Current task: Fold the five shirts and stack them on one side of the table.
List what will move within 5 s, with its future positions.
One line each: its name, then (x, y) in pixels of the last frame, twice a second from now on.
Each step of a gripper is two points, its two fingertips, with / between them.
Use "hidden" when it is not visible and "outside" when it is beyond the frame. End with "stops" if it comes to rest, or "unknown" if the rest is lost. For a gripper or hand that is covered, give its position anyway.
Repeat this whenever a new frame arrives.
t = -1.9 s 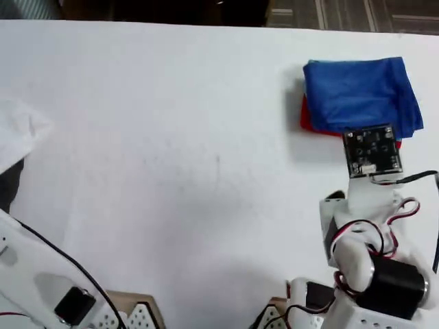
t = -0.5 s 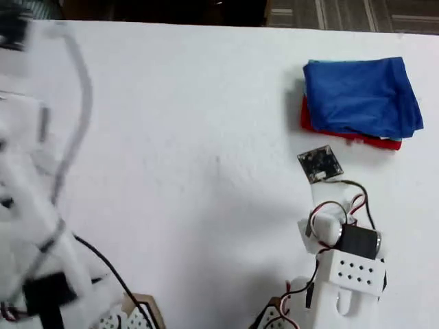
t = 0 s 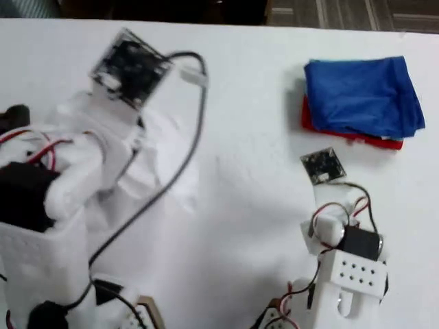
white T-shirt with cartoon print: (123, 170) (150, 185) (152, 186) (154, 186) (154, 186) (154, 186) (152, 188) (143, 189) (133, 189) (151, 193) (169, 197)
left gripper: (134, 151)/(137, 154) (161, 172)/(168, 179) (133, 183)/(144, 189) (105, 195)/(121, 199) (87, 220)/(102, 226) (91, 223)/(107, 225) (89, 223)/(93, 224) (66, 186)/(71, 188) (43, 142)/(47, 143) (100, 152)/(108, 156) (157, 162)/(170, 168)
right gripper: (314, 228)/(321, 226) (316, 228)/(322, 226) (316, 225)/(324, 223) (316, 223)/(325, 221) (316, 221)/(327, 219) (316, 221)/(327, 219) (316, 221)/(327, 219) (316, 221)/(327, 219) (316, 221)/(327, 219) (321, 221)/(332, 219) (326, 221)/(337, 220)

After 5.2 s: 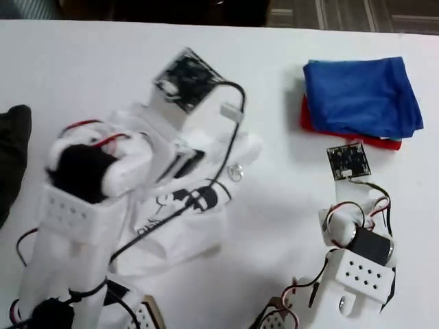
white T-shirt with cartoon print: (176, 199) (176, 199) (176, 199) (176, 199) (177, 199) (180, 197) (190, 186) (203, 188) (217, 199) (231, 210) (227, 207)
left gripper: (180, 166)/(194, 173) (107, 174)/(126, 178) (93, 187)/(111, 191) (93, 190)/(111, 194) (93, 190)/(111, 194) (93, 190)/(111, 194) (91, 188)/(110, 193) (110, 194)/(127, 201) (142, 204)/(154, 217) (174, 214)/(182, 233) (165, 220)/(167, 234)
right gripper: (328, 221)/(339, 220) (308, 181)/(322, 178) (241, 142)/(260, 137) (197, 145)/(215, 136) (193, 149)/(201, 145) (208, 134)/(213, 132) (248, 113)/(253, 112) (287, 134)/(292, 134) (322, 183)/(327, 184) (357, 232)/(361, 234) (347, 223)/(351, 226)

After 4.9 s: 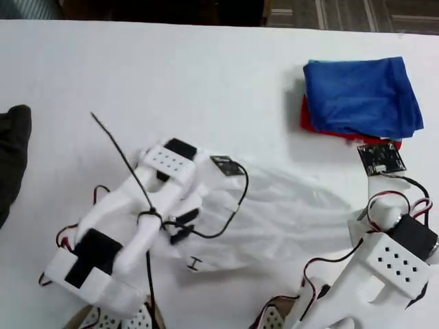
white T-shirt with cartoon print: (229, 210) (217, 193) (211, 161) (209, 176) (207, 190) (202, 204) (200, 206) (204, 210) (206, 212) stops
left gripper: (171, 228)/(173, 244) (139, 188)/(143, 192) (112, 132)/(116, 134) (114, 164)/(119, 167) (117, 196)/(121, 199) (123, 230)/(128, 233) (123, 228)/(140, 243) (139, 214)/(154, 223) (137, 219)/(151, 231) (135, 224)/(150, 238) (138, 227)/(150, 237)
right gripper: (352, 229)/(356, 232) (329, 200)/(333, 202) (324, 130)/(329, 130) (317, 147)/(322, 147) (310, 164)/(315, 165) (300, 190)/(305, 191) (294, 206)/(299, 208) (331, 222)/(335, 225) (340, 224)/(344, 227) (346, 226)/(350, 229) (346, 226)/(350, 229)

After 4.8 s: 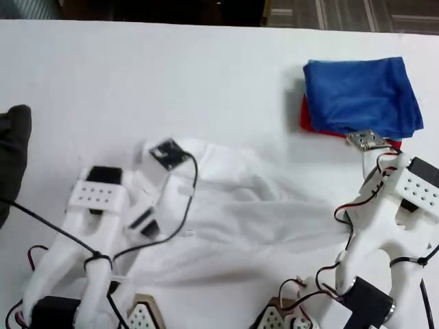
white T-shirt with cartoon print: (208, 214) (208, 214) (207, 190) (198, 172) (199, 172) (198, 175) (197, 178) (196, 180) (196, 180) (195, 183) (193, 188)
left gripper: (136, 227)/(150, 239) (140, 226)/(150, 234) (140, 183)/(144, 186) (125, 153)/(129, 157) (137, 164)/(152, 183) (143, 176)/(157, 193) (148, 188)/(160, 202) (151, 198)/(161, 210) (151, 206)/(158, 214) (152, 219)/(157, 228) (147, 229)/(155, 244)
right gripper: (346, 226)/(350, 229) (346, 226)/(350, 229) (345, 226)/(349, 228) (306, 194)/(311, 196) (311, 193)/(316, 194) (316, 192)/(320, 193) (319, 191)/(324, 192) stops

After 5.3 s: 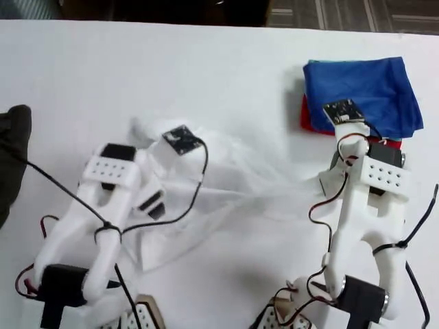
white T-shirt with cartoon print: (193, 188) (193, 189) (192, 193) (192, 193) (192, 193) (192, 193) (192, 193) (193, 192) (193, 192) (195, 186) (199, 151)
left gripper: (142, 209)/(154, 221) (142, 225)/(153, 237) (144, 245)/(155, 258) (153, 260)/(165, 273) (158, 258)/(169, 271) (163, 256)/(174, 269) (170, 256)/(174, 276) (164, 260)/(166, 273) (163, 258)/(166, 263) (154, 214)/(158, 219) (122, 174)/(126, 178)
right gripper: (322, 190)/(327, 192) (322, 190)/(327, 192) (322, 190)/(327, 192) (322, 190)/(327, 192) (322, 190)/(327, 192) (322, 190)/(327, 192) (322, 190)/(327, 192) (327, 180)/(331, 182) (327, 179)/(331, 181) (312, 164)/(317, 166) (334, 103)/(340, 104)

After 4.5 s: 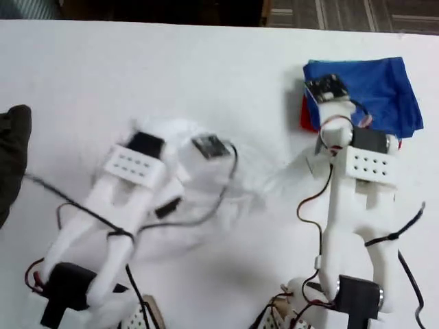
white T-shirt with cartoon print: (195, 186) (199, 151) (205, 129) (221, 164) (236, 198) (245, 224) (244, 237) (244, 209) (223, 175) (217, 175) (211, 175)
left gripper: (154, 214)/(158, 219) (122, 174)/(126, 178) (92, 143)/(96, 147) (71, 144)/(76, 152) (50, 145)/(57, 156) (31, 155)/(39, 168) (17, 177)/(24, 192) (32, 160)/(40, 172) (52, 123)/(60, 129) (79, 122)/(85, 126) (105, 120)/(110, 124)
right gripper: (312, 164)/(317, 166) (334, 103)/(340, 104) (357, 63)/(364, 64) (387, 109)/(392, 110) (417, 155)/(421, 157) (435, 182)/(438, 185) outside (431, 128)/(438, 132) (345, 62)/(352, 62) (322, 75)/(328, 75) (299, 89)/(305, 88)

